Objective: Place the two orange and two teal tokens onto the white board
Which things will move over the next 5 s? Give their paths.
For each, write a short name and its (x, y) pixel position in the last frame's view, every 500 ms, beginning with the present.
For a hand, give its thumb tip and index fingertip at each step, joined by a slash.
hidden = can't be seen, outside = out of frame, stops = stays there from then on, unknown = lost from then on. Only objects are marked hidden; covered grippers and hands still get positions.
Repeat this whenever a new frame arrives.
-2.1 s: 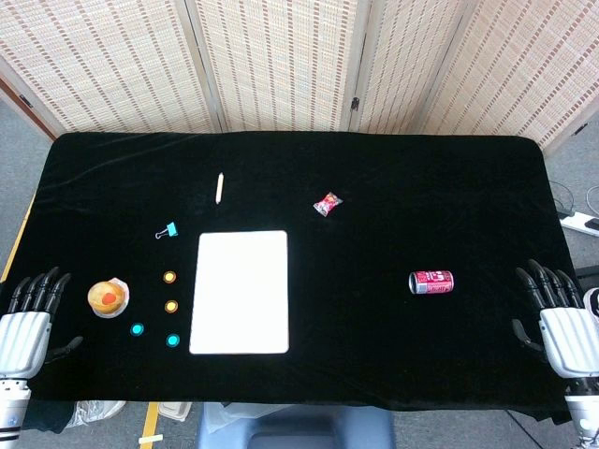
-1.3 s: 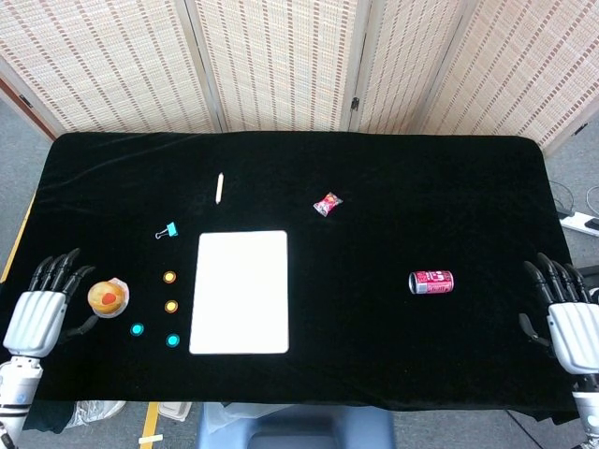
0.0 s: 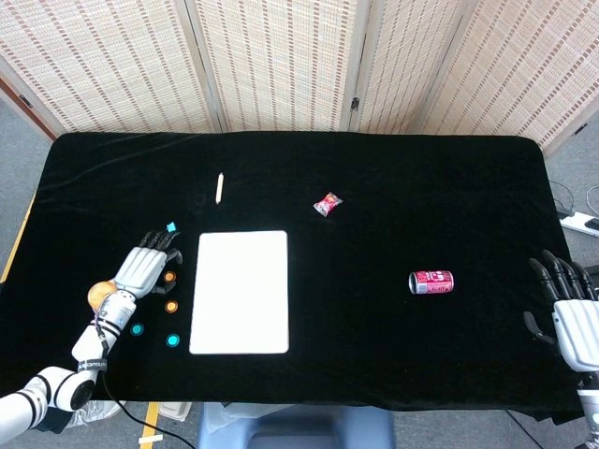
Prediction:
orange token: (169, 277) (169, 277) (169, 277) (180, 270) (198, 262) (218, 263) stops
left robot hand: (174, 283)/(180, 261) (171, 286)/(175, 268) (170, 285)/(173, 270) (180, 279)/(184, 264) (198, 271)/(204, 255) (212, 273)/(220, 257) (192, 284)/(200, 266) (171, 312)/(179, 295) stops
right robot hand: (526, 312)/(531, 260) (527, 313)/(532, 260) (529, 314)/(534, 261) (531, 315)/(537, 262) (535, 317)/(542, 263) (540, 319)/(548, 265) (534, 317)/(542, 263) (527, 316)/(533, 262) (528, 317)/(534, 264) stops

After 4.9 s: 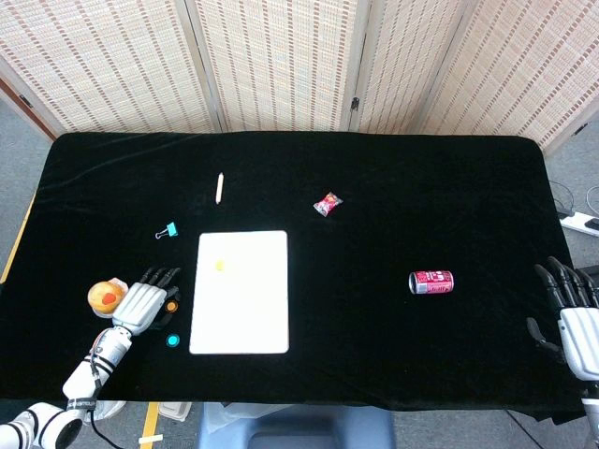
orange token: (171, 306) (171, 306) (191, 291) (229, 272) (241, 267) stops
left robot hand: (171, 315)/(177, 299) (170, 314)/(176, 300) (189, 299)/(196, 284) (227, 281)/(235, 266) (238, 275)/(246, 261) (238, 272)/(248, 253) (210, 281)/(219, 263) (171, 306)/(179, 292) (146, 327)/(154, 312) (137, 335)/(143, 320) (135, 337)/(141, 322)

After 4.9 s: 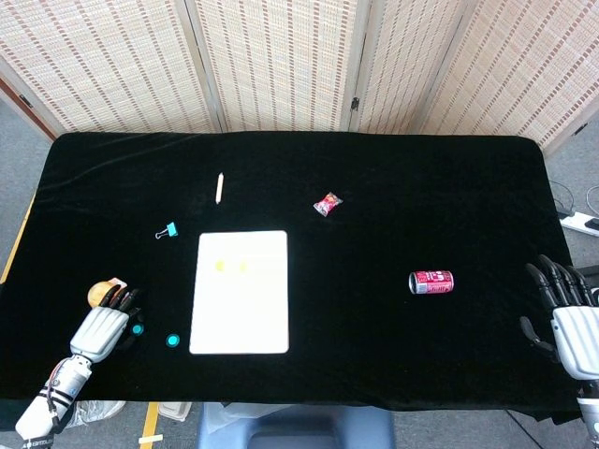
teal token: (137, 329) (138, 328) (139, 324) (184, 306) (217, 303) (224, 304) stops
left robot hand: (135, 337)/(141, 322) (136, 336)/(141, 322) (138, 332)/(143, 317) (181, 313)/(189, 299) (212, 311)/(223, 297) (219, 311)/(229, 297) (215, 310)/(231, 289) (180, 335)/(192, 318) (167, 348)/(177, 332) stops
right robot hand: (522, 317)/(527, 265) (523, 318)/(529, 266) (525, 318)/(531, 265) (529, 318)/(536, 265) (534, 319)/(542, 266) (533, 318)/(541, 265) (535, 319)/(543, 266) (527, 318)/(533, 265) (523, 317)/(528, 264) (525, 319)/(531, 265) (526, 318)/(532, 266)

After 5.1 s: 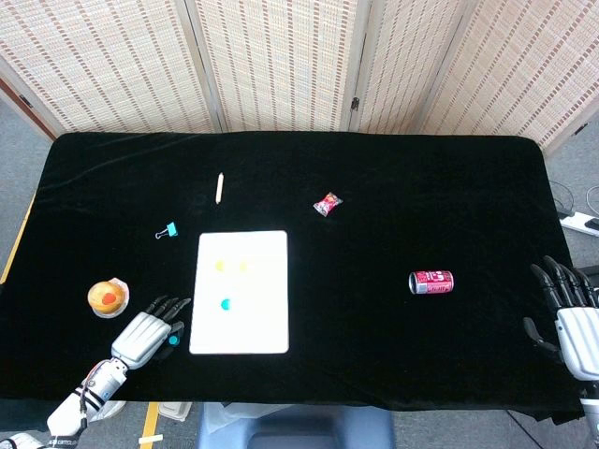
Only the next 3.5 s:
teal token: (173, 340) (173, 333) (215, 304) (241, 299) (249, 303) stops
left robot hand: (171, 348)/(180, 335) (171, 341)/(179, 327) (212, 313)/(222, 299) (239, 308)/(249, 295) (247, 311)/(259, 297) (249, 313)/(265, 294) (208, 283)/(220, 250) (122, 282)/(122, 243)
right robot hand: (526, 318)/(533, 266) (528, 318)/(534, 265) (533, 318)/(539, 265) (532, 317)/(539, 264) (531, 316)/(538, 264) (533, 317)/(540, 264) (538, 318)/(547, 265) (535, 323)/(543, 269)

